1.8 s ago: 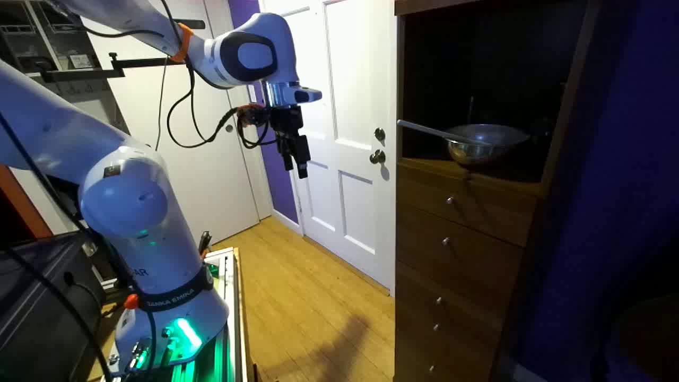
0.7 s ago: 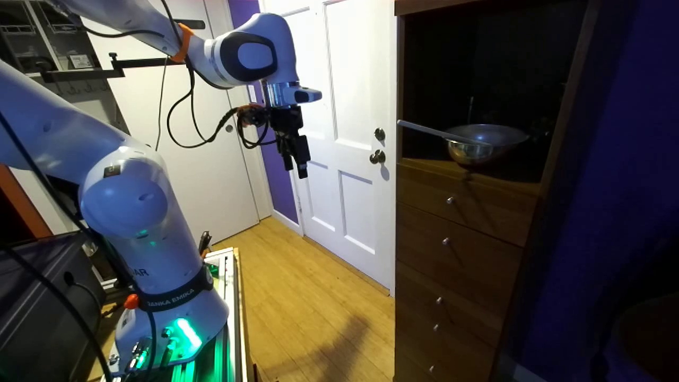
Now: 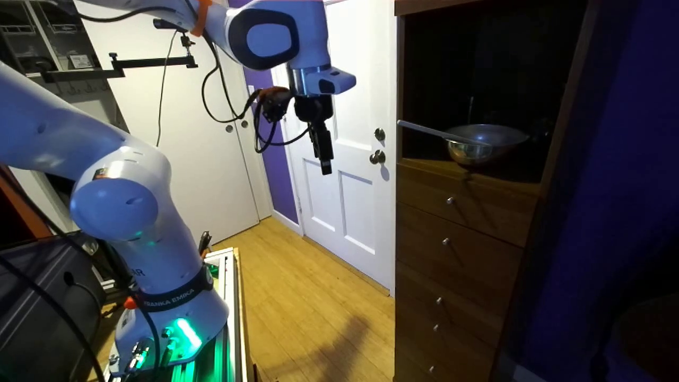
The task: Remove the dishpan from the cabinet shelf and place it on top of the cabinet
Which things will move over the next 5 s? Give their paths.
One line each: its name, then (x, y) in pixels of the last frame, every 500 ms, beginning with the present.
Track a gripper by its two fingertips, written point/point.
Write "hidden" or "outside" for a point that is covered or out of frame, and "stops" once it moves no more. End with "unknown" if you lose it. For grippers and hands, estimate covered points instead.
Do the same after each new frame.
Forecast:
gripper: (327, 173)/(319, 158) (370, 145)/(368, 123) (381, 138)/(380, 116) (398, 132)/(397, 108) (431, 140)/(432, 112) (449, 147)/(451, 117) (459, 157)/(464, 128) (465, 164)/(469, 141) (468, 161)/(470, 148) (469, 161)/(470, 158) (475, 161)/(476, 158)

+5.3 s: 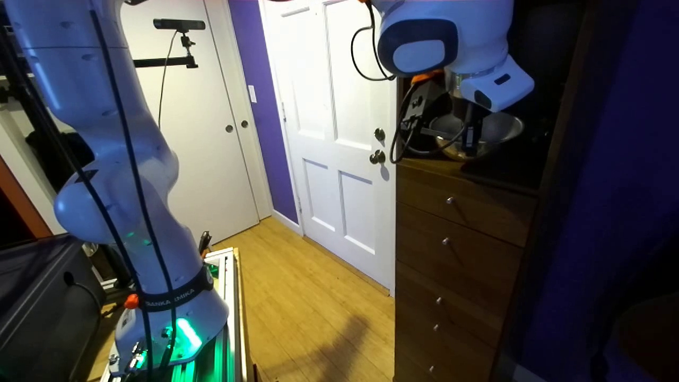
stainless steel dishpan: (475, 136) (438, 131) (392, 102) (372, 39) hidden hidden hidden hidden hidden hidden hidden
long-handled metal utensil: (439, 134) (401, 116) (348, 71) hidden hidden hidden hidden hidden hidden hidden hidden
gripper: (470, 156)/(471, 154) (435, 144)/(435, 142) (393, 107)/(393, 104) (368, 40)/(368, 39) outside outside outside outside outside outside outside

